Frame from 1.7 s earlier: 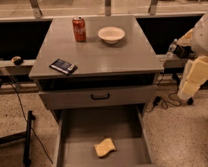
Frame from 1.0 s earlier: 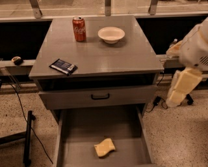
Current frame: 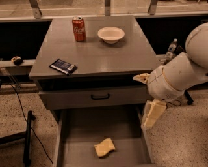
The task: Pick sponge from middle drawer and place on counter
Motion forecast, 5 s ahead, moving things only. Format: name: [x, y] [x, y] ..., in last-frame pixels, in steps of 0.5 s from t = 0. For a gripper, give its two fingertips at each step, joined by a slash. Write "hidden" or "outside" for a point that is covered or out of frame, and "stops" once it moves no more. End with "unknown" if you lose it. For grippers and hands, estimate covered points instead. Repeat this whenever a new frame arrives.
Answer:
robot gripper: [134, 78]/[144, 128] [104, 99]/[117, 142] [91, 105]/[106, 145] [87, 106]/[102, 144] [82, 113]/[98, 148] [83, 116]/[99, 150] [85, 120]/[100, 151] [84, 122]/[100, 153] [89, 127]/[104, 156] [95, 135]/[109, 160] [97, 139]/[106, 158]

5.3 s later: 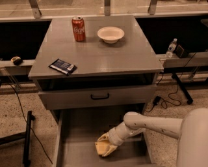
yellow sponge: [105, 147] [114, 136] [121, 126] [123, 120] [122, 114] [123, 107] [130, 99] [139, 83] [136, 73] [130, 61] [124, 52]
robot gripper: [98, 141]/[103, 156] [106, 129]/[112, 144] [113, 119]/[120, 135] [115, 113]/[122, 130] [113, 106]/[121, 124] [114, 99]/[122, 118] [121, 90]/[128, 111] [130, 75]/[135, 95] [126, 65]/[132, 84] [121, 53]/[125, 70] [117, 43]/[118, 59]

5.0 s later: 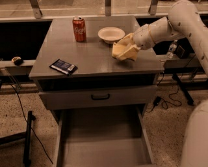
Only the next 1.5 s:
robot gripper: [117, 43]/[118, 59] [120, 36]/[120, 58] [123, 30]/[121, 58] [125, 25]/[122, 58]

